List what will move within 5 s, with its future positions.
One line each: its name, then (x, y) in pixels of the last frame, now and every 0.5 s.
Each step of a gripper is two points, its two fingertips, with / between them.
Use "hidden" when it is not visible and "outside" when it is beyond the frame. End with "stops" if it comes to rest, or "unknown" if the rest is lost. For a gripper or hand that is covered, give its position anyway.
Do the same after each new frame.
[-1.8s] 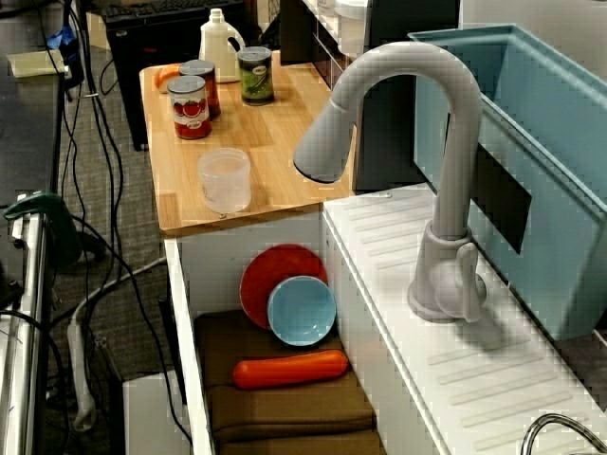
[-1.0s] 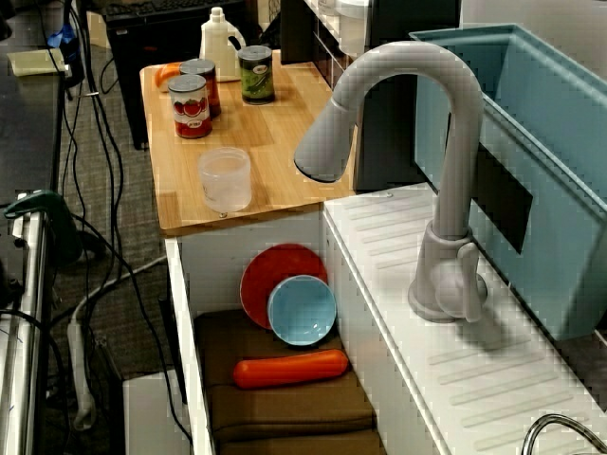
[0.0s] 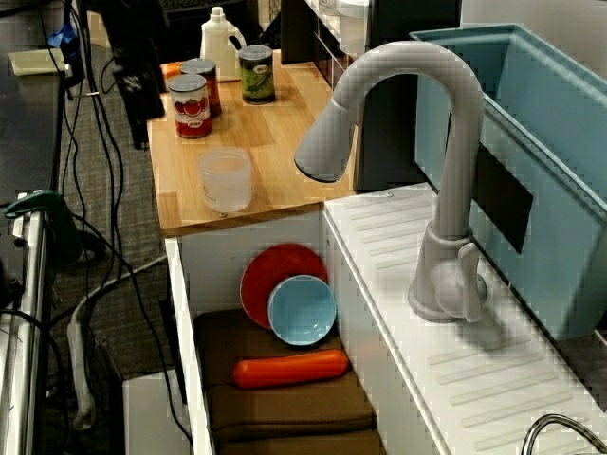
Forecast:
clear plastic cup: (225, 180) (225, 180) (225, 180) (225, 180) (225, 180) (225, 180) (225, 180) (223, 179) (214, 177) (206, 137) (203, 73)
black robot gripper: (149, 118)/(138, 99) (185, 158)/(173, 129) (213, 179)/(199, 145) (228, 171)/(212, 138) (244, 164)/(226, 132) (248, 179)/(230, 146) (249, 195)/(230, 161) (239, 202)/(223, 169) (227, 201)/(213, 173) (220, 155)/(208, 132) (219, 87)/(207, 68)

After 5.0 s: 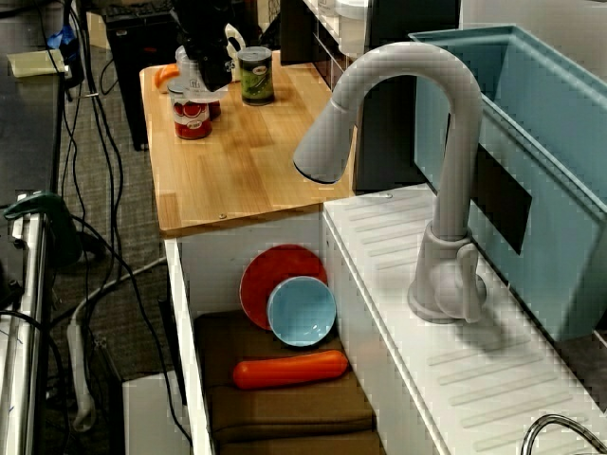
clear plastic cup: (203, 73) (203, 58) (187, 41) (177, 37) (174, 43) (177, 52) (177, 57) (177, 60) stops
black robot gripper: (219, 87)/(207, 68) (220, 73)/(207, 55) (203, 55)/(191, 38) (193, 52)/(182, 34) (191, 59)/(179, 40) (193, 68)/(181, 49) (196, 71)/(180, 52) (203, 71)/(178, 50) (211, 70)/(176, 49) (206, 62)/(174, 46) (203, 57)/(173, 45)

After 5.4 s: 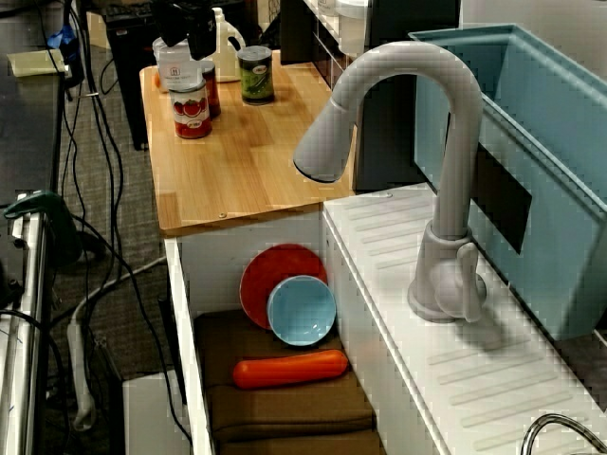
black robot gripper: (203, 57)/(173, 45) (203, 56)/(173, 44) (204, 52)/(174, 40) (204, 49)/(175, 36) (205, 44)/(176, 31) (205, 38)/(177, 25) (204, 33)/(179, 19) (205, 34)/(183, 18) (202, 32)/(185, 15) (199, 29)/(185, 12) (190, 25)/(181, 8)

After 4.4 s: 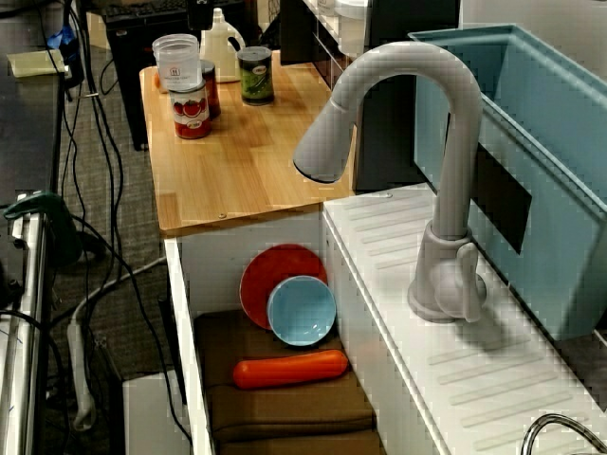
clear plastic cup: (177, 63) (177, 63) (177, 63) (177, 63) (177, 63) (177, 63) (177, 63) (181, 62) (185, 61) (188, 52) (197, 49)
black robot gripper: (200, 29)/(186, 12) (192, 26)/(182, 9) (184, 22)/(178, 5) (181, 31)/(177, 11) (178, 40)/(176, 18) (178, 41)/(177, 20) (179, 43)/(178, 23) (182, 45)/(181, 28) (186, 47)/(183, 34) (187, 38)/(184, 26) (195, 35)/(192, 22)

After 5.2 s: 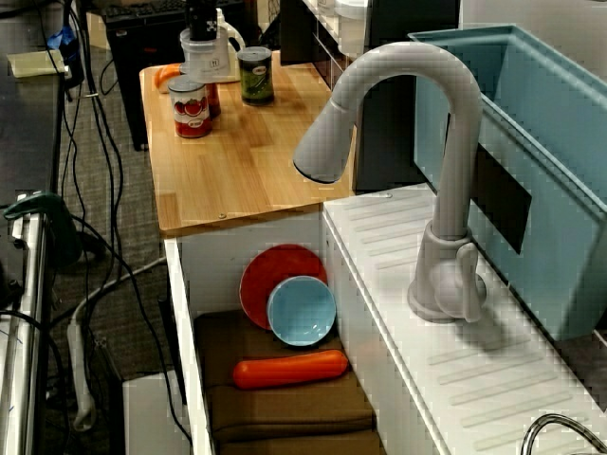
clear plastic cup: (206, 54) (209, 68) (213, 82) (218, 100) (233, 123) (245, 141) (257, 158) (260, 166) (257, 167) stops
black robot gripper: (204, 41)/(200, 28) (205, 57)/(201, 45) (207, 73)/(201, 61) (211, 93)/(205, 81) (227, 120)/(221, 107) (241, 136)/(234, 124) (255, 152)/(248, 140) (259, 149)/(252, 135) (256, 133)/(251, 114) (253, 117)/(249, 93) (252, 118)/(247, 93)

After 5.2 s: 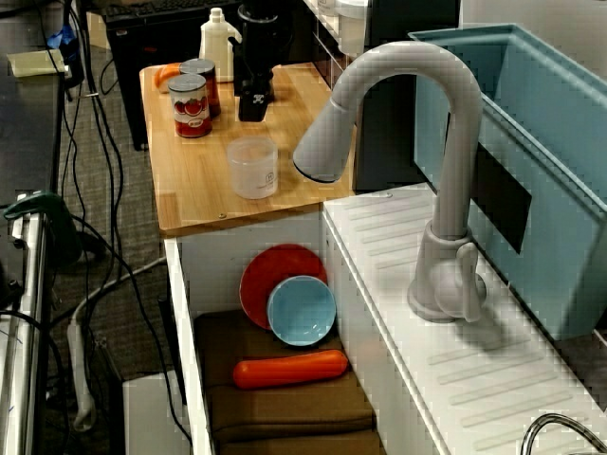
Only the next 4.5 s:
clear plastic cup: (253, 168) (254, 168) (255, 169) (255, 169) (255, 169) (254, 235) (254, 301) (253, 327) stops
black robot gripper: (251, 120)/(247, 95) (248, 140)/(239, 115) (256, 145)/(237, 123) (264, 145)/(240, 124) (271, 138)/(240, 121) (259, 155)/(225, 138) (247, 172)/(209, 155) (242, 164)/(206, 146) (242, 139)/(211, 119) (242, 119)/(215, 99)

